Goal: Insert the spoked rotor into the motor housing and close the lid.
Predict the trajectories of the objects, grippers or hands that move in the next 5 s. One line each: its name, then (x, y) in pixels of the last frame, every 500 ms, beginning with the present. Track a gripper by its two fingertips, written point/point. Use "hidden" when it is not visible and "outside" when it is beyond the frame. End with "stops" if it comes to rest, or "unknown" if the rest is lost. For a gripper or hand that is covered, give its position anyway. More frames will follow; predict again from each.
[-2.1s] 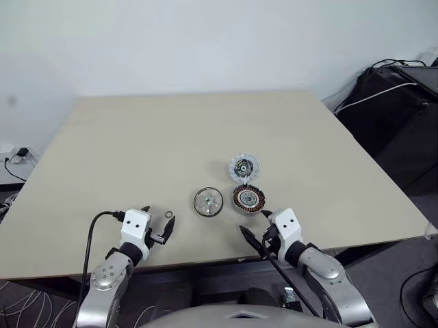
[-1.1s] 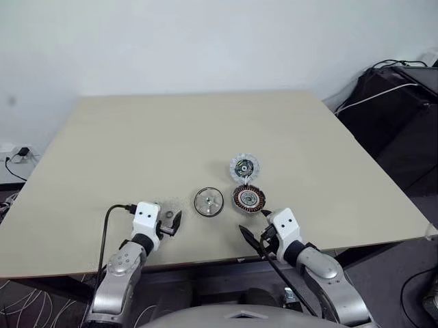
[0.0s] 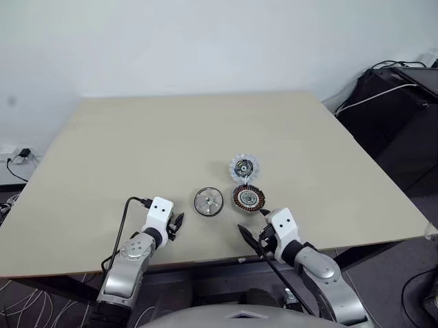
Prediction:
small metal ring: hidden hidden (203, 187) (242, 188) (253, 197) (252, 197) (251, 197) (249, 197) (248, 197) hidden hidden
left gripper: (160, 208)/(184, 213) (183, 202)/(189, 202) (201, 186)/(205, 187) (240, 187)/(243, 188) (252, 195)/(255, 197) (250, 192)/(259, 197) (246, 189)/(262, 198) (231, 178)/(247, 185) (201, 188)/(204, 189) (185, 207)/(188, 208) (190, 210)/(193, 212)
right gripper: (237, 224)/(259, 209) (238, 223)/(260, 209) (237, 222)/(260, 208) (236, 228)/(258, 213) (235, 225)/(258, 210) (235, 223)/(259, 208) (236, 222)/(259, 207) (236, 218)/(261, 206) (238, 207)/(257, 200) (240, 194)/(245, 192) (237, 191)/(241, 189)

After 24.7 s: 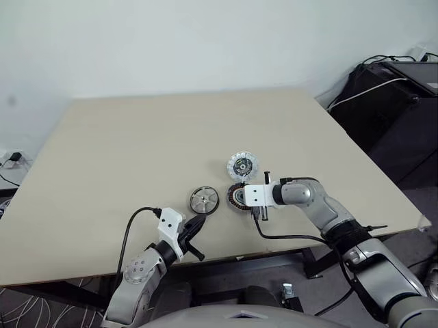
right gripper: (245, 204)/(244, 187) (245, 203)/(243, 186) (241, 203)/(240, 187) (239, 202)/(238, 186) (244, 200)/(240, 185) (244, 200)/(238, 185) (244, 200)/(236, 185) (242, 200)/(235, 185) (242, 198)/(236, 186) (243, 196)/(239, 186) (243, 195)/(240, 187)

